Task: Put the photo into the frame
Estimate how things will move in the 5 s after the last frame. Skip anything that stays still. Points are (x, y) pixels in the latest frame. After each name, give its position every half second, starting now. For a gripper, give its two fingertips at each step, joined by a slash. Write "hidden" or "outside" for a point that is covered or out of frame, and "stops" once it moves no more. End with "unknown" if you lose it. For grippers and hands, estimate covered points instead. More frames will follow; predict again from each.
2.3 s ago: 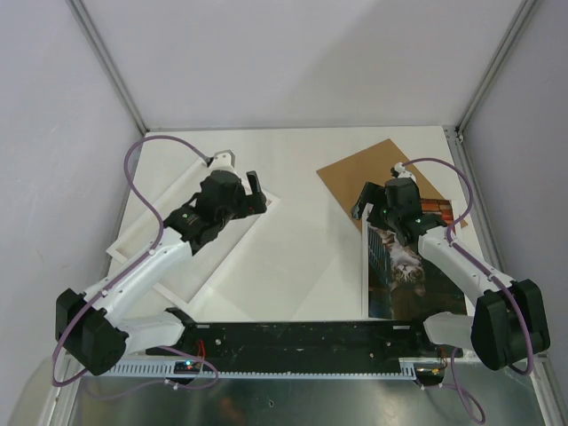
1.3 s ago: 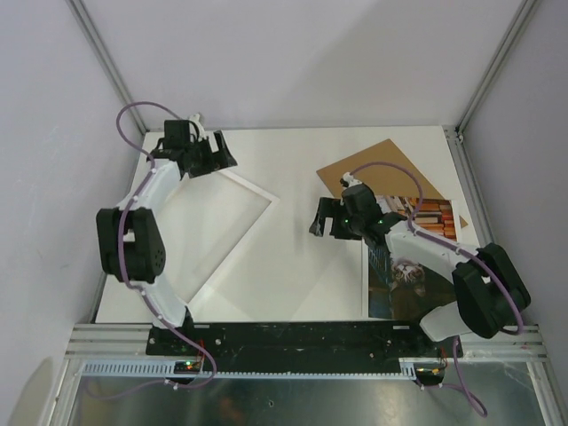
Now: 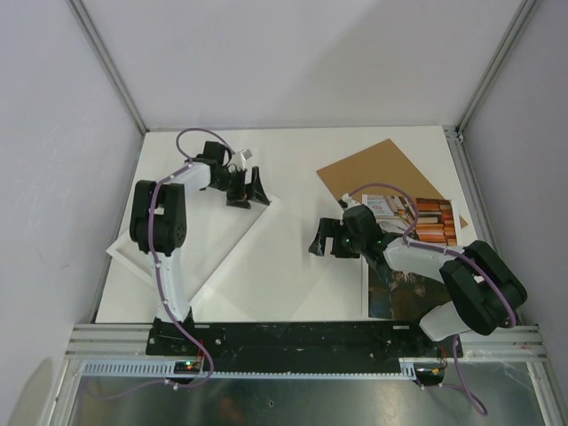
clear plastic sheet: (271, 255) (271, 255) (269, 253) (269, 246) (267, 219) (264, 192) (263, 174) (261, 167) stops
robot's left gripper: (252, 207)/(269, 204) (256, 210)/(266, 208) (264, 206)/(268, 205) (269, 207)/(269, 207) (268, 171)/(268, 171) (251, 139)/(251, 139) (240, 119)/(240, 119) (236, 116)/(236, 116) (232, 116)/(232, 116) (233, 118)/(233, 118) (234, 121)/(234, 121)
robot's right gripper: (310, 249)/(334, 251) (307, 243)/(330, 245) (310, 238)/(331, 241) (315, 235)/(337, 238) (348, 196)/(368, 204) (337, 188)/(350, 194) (320, 184)/(329, 186) (314, 178)/(317, 179) (317, 179)/(315, 179) (316, 184)/(316, 183) (316, 185)/(316, 185)

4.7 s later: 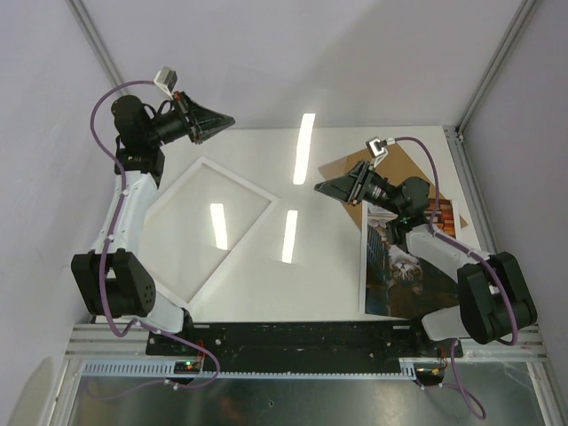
white wooden picture frame: (195, 228) (195, 228) (195, 228) (195, 228) (195, 228) (195, 228) (195, 228) (195, 228) (196, 229) (206, 225) (239, 190)
clear plastic sheet: (264, 166) (266, 168) (268, 169) (270, 171) (282, 173) (342, 179) (363, 178) (368, 175) (369, 174) (371, 173) (377, 171)
robot's left gripper: (233, 119)/(233, 119) (234, 123)/(234, 123) (237, 124)/(237, 124) (238, 126)/(238, 126) (238, 135)/(239, 127) (201, 160)/(216, 148) (224, 220)/(244, 220) (233, 237)/(251, 240) (241, 244)/(251, 246) (256, 225)/(259, 226) (273, 157)/(275, 156)
robot's right gripper: (316, 185)/(316, 185) (316, 185)/(316, 185) (316, 184)/(317, 184) (317, 184)/(317, 185) (326, 182)/(326, 182) (369, 183)/(369, 183) (377, 182)/(377, 182) (383, 177)/(383, 177) (384, 177)/(384, 177) (387, 177)/(387, 177) (392, 173)/(392, 173)

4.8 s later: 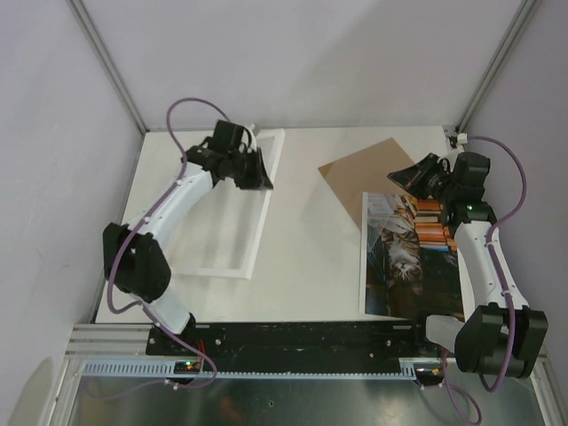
white wooden picture frame: (221, 205) (277, 158) (296, 173) (297, 192) (292, 199) (278, 203) (267, 206) (264, 211) (268, 218) (269, 225) (268, 227)
clear plastic sheet: (375, 172) (380, 170) (383, 168) (385, 167) (385, 165) (380, 164) (377, 163) (374, 160) (370, 158) (364, 155) (359, 150)
robot's left gripper: (267, 188)/(270, 187) (289, 122)/(290, 120) (299, 126)/(298, 122) (298, 150)/(298, 147) (290, 153)/(290, 150) (277, 160)/(275, 150) (257, 167)/(258, 159) (237, 188)/(243, 181) (233, 212)/(243, 206) (216, 225)/(232, 218) (197, 214)/(215, 208)
robot's right gripper: (391, 175)/(391, 175) (393, 173)/(393, 173) (395, 172)/(395, 172) (397, 172)/(397, 172) (400, 167)/(400, 167) (392, 168)/(392, 168) (389, 169)/(389, 169) (388, 166)/(388, 166) (385, 164)/(385, 164) (385, 164)/(385, 164) (381, 159)/(381, 159)

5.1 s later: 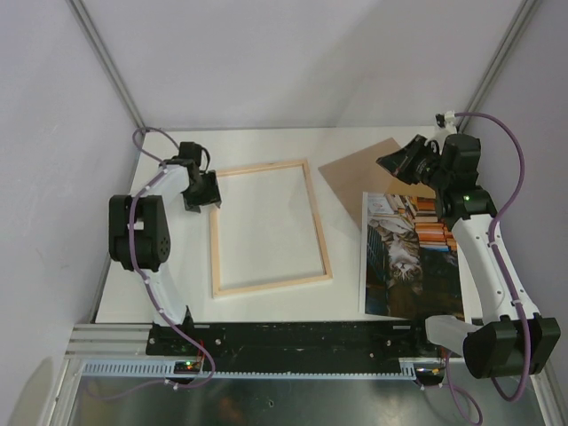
clear plastic sheet: (357, 148) (350, 144) (339, 146) (324, 156) (304, 178) (281, 206) (278, 212) (276, 217) (276, 222) stops
robot's left gripper: (201, 211)/(218, 206) (214, 211)/(217, 210) (227, 208)/(227, 208) (219, 209)/(235, 207) (198, 211)/(215, 203) (202, 232)/(217, 222) (206, 239)/(220, 229) (207, 239)/(221, 229) (208, 240)/(222, 230) (206, 239)/(220, 229) (206, 246)/(218, 236)
robot's right gripper: (380, 160)/(380, 160) (373, 157)/(373, 157) (364, 156)/(364, 156) (349, 166)/(349, 166) (330, 175)/(330, 175) (300, 194)/(300, 194) (297, 196)/(297, 196) (295, 201)/(295, 201) stops

